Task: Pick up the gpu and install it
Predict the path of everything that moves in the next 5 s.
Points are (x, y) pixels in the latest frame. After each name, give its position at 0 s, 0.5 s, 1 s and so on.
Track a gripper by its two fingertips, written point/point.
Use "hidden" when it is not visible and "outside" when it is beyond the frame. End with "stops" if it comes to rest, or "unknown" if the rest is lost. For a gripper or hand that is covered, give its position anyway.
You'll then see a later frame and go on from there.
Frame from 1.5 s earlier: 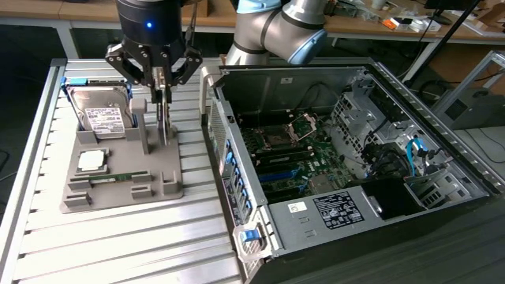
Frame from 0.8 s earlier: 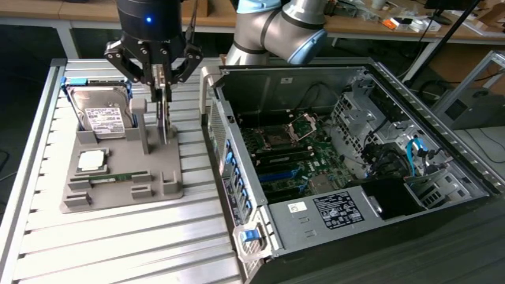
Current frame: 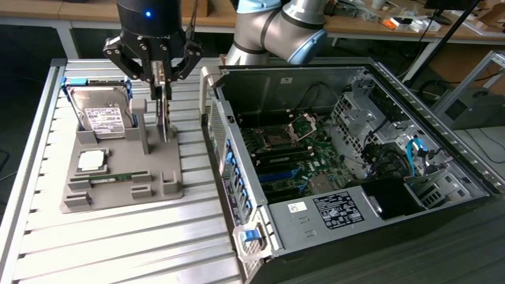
graphics card: (163, 108) (162, 104) (162, 100) (161, 96) (161, 92) (160, 83) (159, 75) (158, 70) stops
gripper: (167, 94)/(156, 94) (167, 90)/(156, 90) (166, 85)/(155, 85) (166, 80)/(155, 80) (166, 73)/(154, 73) (165, 66)/(153, 66) (165, 59)/(152, 59) (164, 54)/(152, 53) stops

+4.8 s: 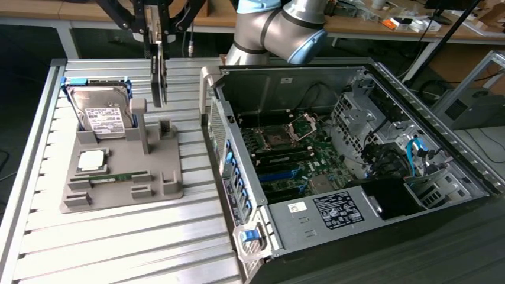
graphics card: (158, 69) (162, 70) (165, 71) (169, 72) (173, 73) (176, 73) (180, 73) (184, 73) (187, 73) (193, 73) (197, 73)
gripper: (164, 54)/(152, 53) (165, 56)/(152, 55) (169, 57)/(157, 57) (174, 58)/(162, 57) (178, 58)/(166, 58) (182, 58)/(170, 58) (185, 58)/(173, 58) (188, 59)/(176, 58) (192, 59)/(180, 58) (196, 58)/(184, 58) (201, 58)/(189, 58)

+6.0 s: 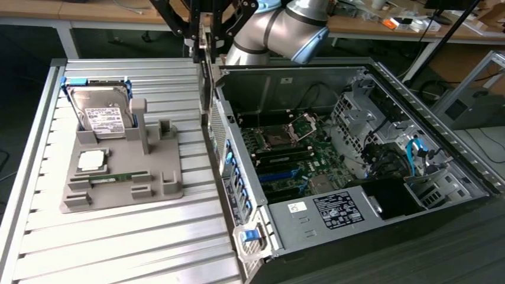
graphics card: (206, 73) (210, 73) (215, 73) (217, 73) (222, 73) (225, 73) (229, 73) (232, 74) (235, 74) (238, 74) (241, 74)
gripper: (210, 58)/(198, 58) (214, 58)/(202, 58) (218, 58)/(207, 58) (221, 58)/(210, 58) (226, 58)/(215, 58) (229, 58)/(218, 58) (232, 58)/(221, 58) (237, 58)/(227, 58) (240, 58)/(230, 58) (243, 58)/(232, 58) (246, 59)/(235, 59)

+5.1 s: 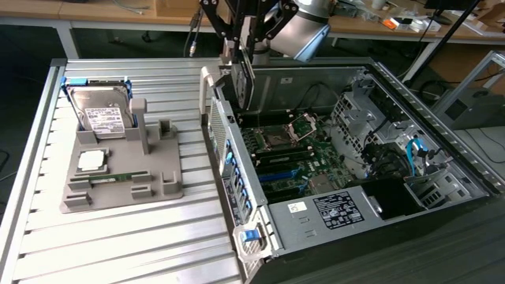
graphics card: (241, 74) (244, 75) (246, 76) (249, 76) (252, 77) (258, 78) (263, 79) (268, 79) (274, 80) (279, 81) (283, 82)
gripper: (246, 59)/(235, 59) (248, 60)/(237, 60) (250, 62)/(240, 61) (253, 63)/(242, 63) (256, 63)/(245, 63) (260, 64)/(250, 64) (265, 65)/(255, 65) (271, 66)/(261, 65) (277, 67)/(267, 66) (282, 67)/(272, 67) (285, 68)/(276, 68)

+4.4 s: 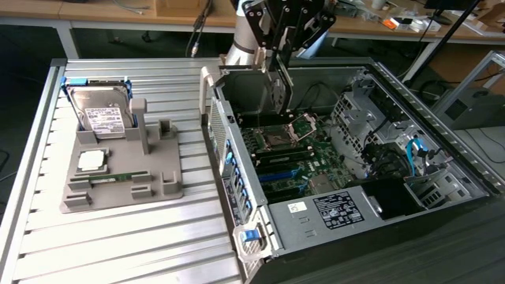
graphics card: (278, 80) (282, 81) (286, 82) (290, 84) (294, 85) (298, 86) (301, 87) (304, 88) (306, 90) (307, 92) (309, 93)
gripper: (281, 67)/(271, 67) (285, 68)/(275, 68) (289, 69)/(279, 69) (293, 70)/(283, 69) (296, 70)/(287, 70) (300, 71)/(290, 71) (303, 73)/(294, 72) (307, 74)/(297, 74) (308, 76)/(299, 76) (311, 78)/(302, 78) (312, 80)/(303, 80)

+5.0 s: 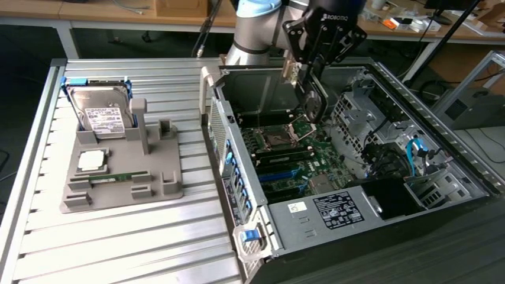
graphics card: (309, 93) (310, 94) (311, 96) (312, 97) (313, 98) (314, 98) (314, 100) (316, 101) (320, 103) (322, 105) (324, 107)
gripper: (312, 80)/(303, 80) (313, 81)/(305, 81) (315, 82)/(306, 82) (315, 83)/(307, 83) (316, 84)/(307, 84) (317, 85)/(308, 85) (318, 86)/(309, 86) (319, 87)/(311, 87) (322, 89)/(314, 89) (325, 91)/(316, 91) (325, 94)/(317, 94)

